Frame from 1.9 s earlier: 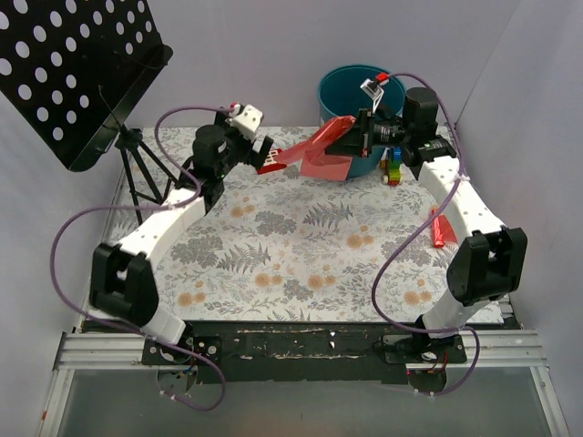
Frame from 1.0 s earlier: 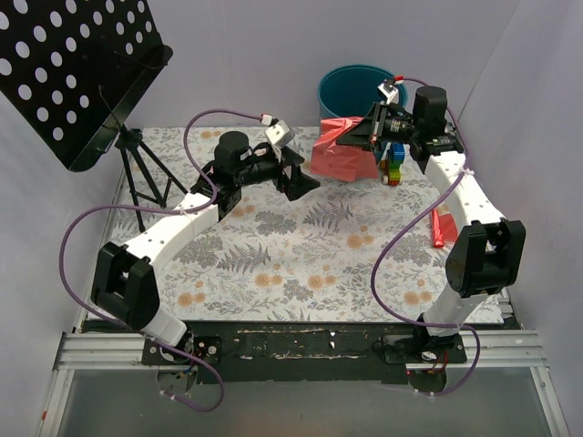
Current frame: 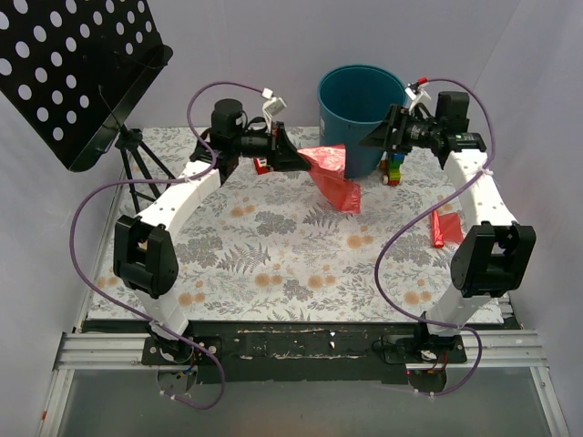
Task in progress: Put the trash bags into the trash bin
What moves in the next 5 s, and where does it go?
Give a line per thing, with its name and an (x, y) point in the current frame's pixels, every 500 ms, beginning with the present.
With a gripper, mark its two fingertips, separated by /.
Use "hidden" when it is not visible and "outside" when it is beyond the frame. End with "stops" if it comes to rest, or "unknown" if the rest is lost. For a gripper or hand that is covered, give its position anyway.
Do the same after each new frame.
unrolled red trash bag: (333, 177) (323, 181) (313, 186) (306, 191) (311, 199) (315, 211) stops
robot's left gripper: (312, 167)/(312, 168) (296, 171)/(295, 171) (295, 172)/(295, 172) (295, 172)/(295, 172) (286, 163)/(288, 161) (277, 162)/(287, 198) (294, 170)/(303, 201) (304, 166)/(316, 199) (306, 166)/(307, 168) (300, 175)/(301, 177) (307, 173)/(307, 175)
robot's right gripper: (358, 142)/(371, 146) (343, 192)/(356, 161) (319, 192)/(321, 168) (311, 182)/(311, 177) (308, 172)/(308, 172) (302, 192)/(302, 192) (308, 182)/(308, 182) (314, 172)/(314, 172) (315, 170)/(315, 170) (305, 180)/(305, 180) (302, 184)/(302, 184)

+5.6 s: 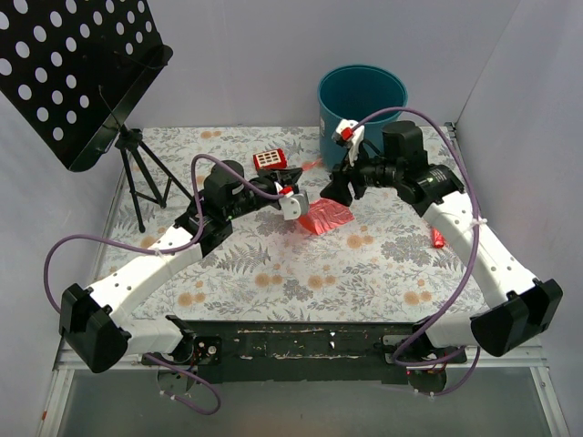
robot's right gripper: (320, 192)/(329, 177) (314, 175)/(320, 154) (305, 168)/(305, 168) (293, 179)/(293, 179) (294, 184)/(294, 184) (290, 187)/(290, 187) (297, 176)/(297, 176) (300, 184)/(300, 184) (300, 187)/(300, 187) (303, 177)/(303, 177) (298, 187)/(298, 187)

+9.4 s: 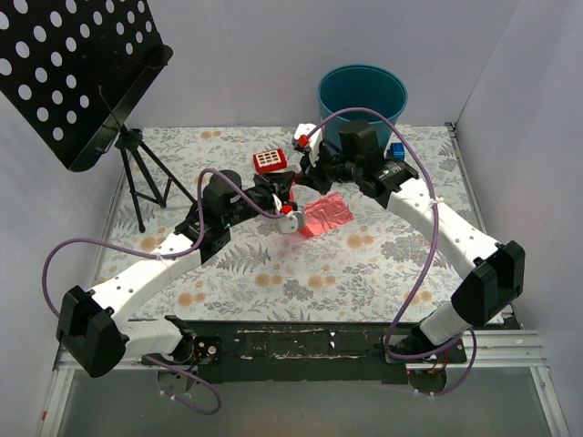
robot's left gripper: (295, 173)/(295, 175) (293, 169)/(293, 171) (293, 170)/(294, 172) (294, 162)/(294, 164) (295, 161)/(295, 163) (294, 167)/(294, 169) (293, 168)/(293, 170) (292, 173)/(292, 175) (299, 182)/(299, 184) stops
robot's right gripper: (294, 180)/(294, 180) (292, 178)/(292, 178) (294, 168)/(294, 168) (291, 176)/(291, 176) (289, 176)/(289, 176) (292, 178)/(292, 178) (288, 180)/(288, 180) (332, 134)/(340, 119) (307, 168)/(308, 152) (302, 197)/(304, 177) (306, 185)/(307, 181)

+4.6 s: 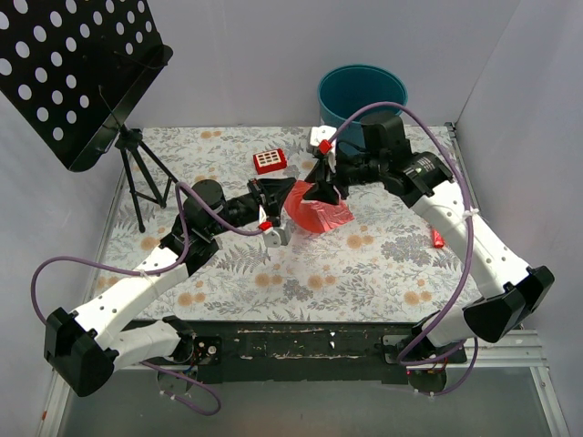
robot's left gripper: (296, 180)/(297, 182) (296, 179)/(296, 181) (300, 180)/(300, 181) (303, 181)/(303, 183) (300, 183)/(300, 185) (303, 181)/(303, 183) (306, 183)/(306, 185) (309, 187)/(309, 189) (300, 181)/(300, 183) stops
robot's right gripper: (302, 195)/(304, 182) (305, 186)/(306, 181) (299, 188)/(299, 188) (300, 182)/(300, 182) (298, 186)/(298, 186) (301, 185)/(301, 185) (301, 193)/(301, 193) (298, 182)/(298, 182) (310, 180)/(310, 180) (324, 173)/(336, 150) (311, 191)/(317, 166)

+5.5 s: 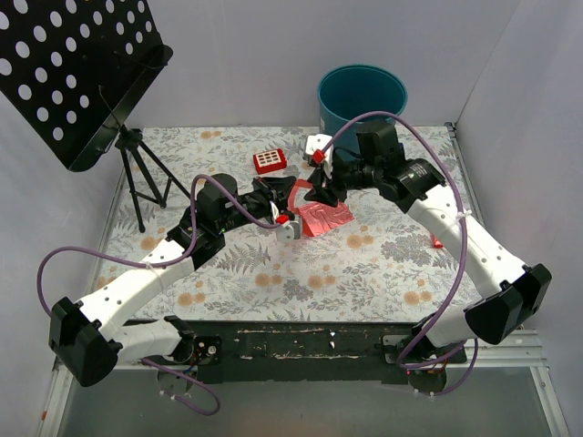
robot's left gripper: (296, 179)/(296, 181) (299, 178)/(299, 180) (309, 181)/(309, 183) (309, 176)/(309, 178) (302, 168)/(303, 170) (306, 171)/(307, 172) (305, 174)/(305, 176) (305, 172)/(305, 174) (298, 177)/(298, 179) stops
robot's right gripper: (304, 197)/(306, 183) (304, 190)/(304, 190) (306, 184)/(306, 184) (307, 174)/(307, 174) (305, 186)/(305, 186) (304, 184)/(304, 184) (313, 176)/(313, 176) (303, 190)/(304, 188) (330, 168)/(338, 148) (306, 182)/(311, 168) (304, 180)/(306, 175)

